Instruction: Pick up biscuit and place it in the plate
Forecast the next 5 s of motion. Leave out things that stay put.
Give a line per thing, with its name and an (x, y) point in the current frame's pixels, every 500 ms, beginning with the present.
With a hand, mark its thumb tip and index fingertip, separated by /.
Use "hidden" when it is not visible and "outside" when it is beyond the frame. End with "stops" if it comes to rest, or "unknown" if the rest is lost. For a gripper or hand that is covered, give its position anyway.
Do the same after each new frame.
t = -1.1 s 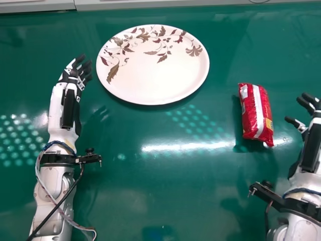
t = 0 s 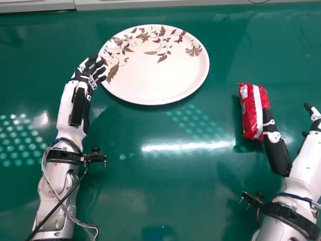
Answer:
red biscuit packet: (256, 114) (256, 114) (256, 114) (256, 114) (256, 114) (256, 114) (256, 114) (256, 114) (256, 110) (257, 99) (258, 90)
left robot hand: (86, 71)/(96, 55) (88, 73)/(98, 58) (90, 74)/(101, 59) (90, 73)/(100, 58) (89, 73)/(100, 58) (89, 72)/(99, 57) (89, 71)/(99, 57) (90, 71)/(100, 56) stops
right robot hand: (266, 109)/(306, 104) (250, 112)/(294, 106) (240, 112)/(281, 105) (243, 110)/(282, 105) (246, 107)/(283, 104) (246, 107)/(283, 104) (244, 109)/(281, 106) (242, 109)/(277, 105) (243, 105)/(277, 100) (246, 98)/(277, 94) (249, 92)/(276, 89)

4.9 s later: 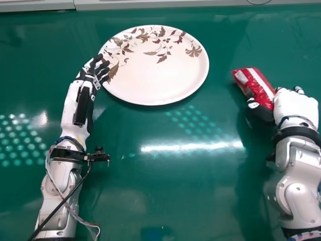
red biscuit packet: (258, 90) (257, 87) (257, 84) (243, 59) (206, 23) (189, 20) (184, 37) (169, 46) (160, 49) (161, 47) (158, 47)
white floral plate: (153, 64) (153, 64) (153, 64) (153, 64) (154, 63) (154, 63) (153, 62) (148, 63) stops
left robot hand: (91, 71)/(101, 55) (91, 71)/(101, 55) (90, 71)/(100, 56) (91, 70)/(101, 55) (91, 65)/(102, 50) (92, 61)/(104, 46) (96, 60)/(106, 42) (101, 63)/(110, 44) (104, 65)/(111, 46) (103, 67)/(111, 47) (102, 67)/(110, 47)
right robot hand: (249, 93)/(276, 89) (249, 91)/(277, 86) (248, 88)/(277, 82) (235, 67)/(264, 56) (199, 35)/(228, 18) (185, 32)/(210, 14) (183, 48)/(202, 30) (171, 57)/(187, 34) (163, 60)/(178, 34) (164, 57)/(176, 31) (160, 58)/(172, 31)

